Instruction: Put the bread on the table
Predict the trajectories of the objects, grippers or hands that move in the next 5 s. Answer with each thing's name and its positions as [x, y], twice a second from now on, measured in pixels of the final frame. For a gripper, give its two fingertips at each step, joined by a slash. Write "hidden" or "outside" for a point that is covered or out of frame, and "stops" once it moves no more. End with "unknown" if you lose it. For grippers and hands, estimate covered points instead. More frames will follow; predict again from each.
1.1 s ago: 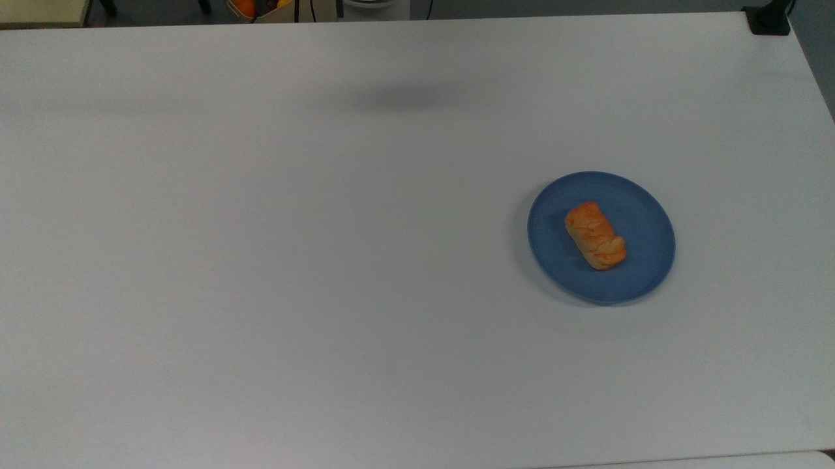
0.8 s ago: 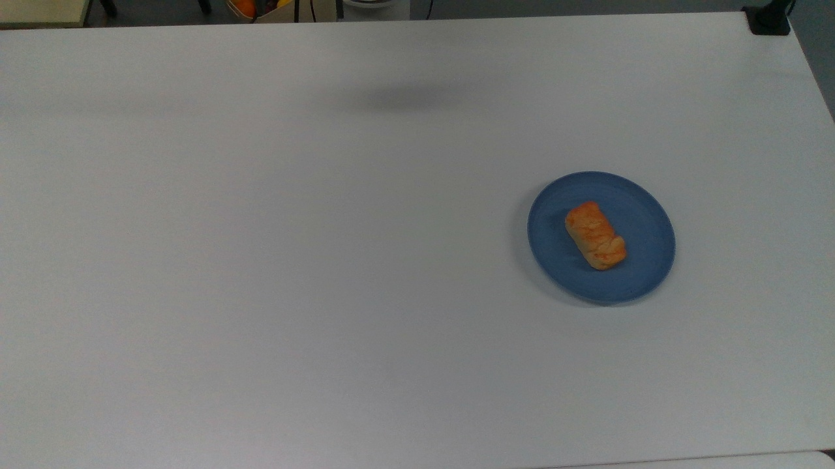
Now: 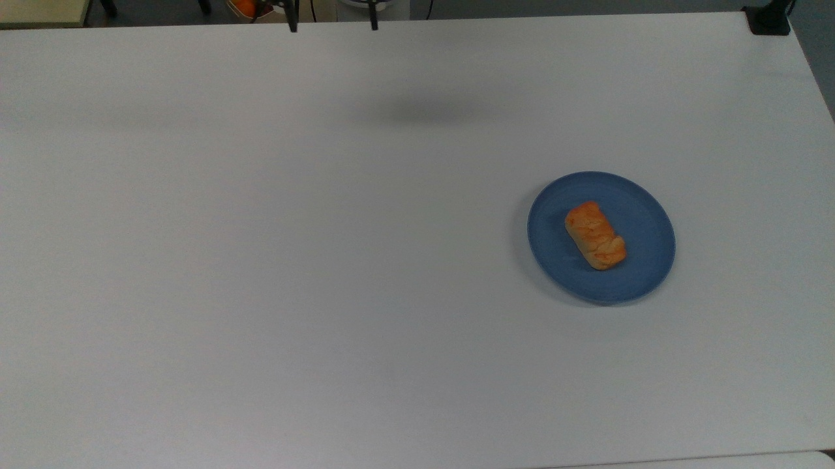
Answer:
golden bread roll: [595, 236] [595, 236] [595, 236] [595, 236] [595, 236] [595, 238] [602, 238] [535, 237] [421, 261] [373, 282] [365, 288]
gripper: [298, 29]/[371, 27] [433, 79]/[505, 70] [538, 151]/[603, 135] [564, 208]/[619, 190] [567, 230]/[617, 212] [573, 233]/[606, 223] [594, 229]/[602, 227] [530, 218]/[539, 217] [401, 245]/[411, 246] [365, 271]/[376, 272] [340, 276]/[378, 281]

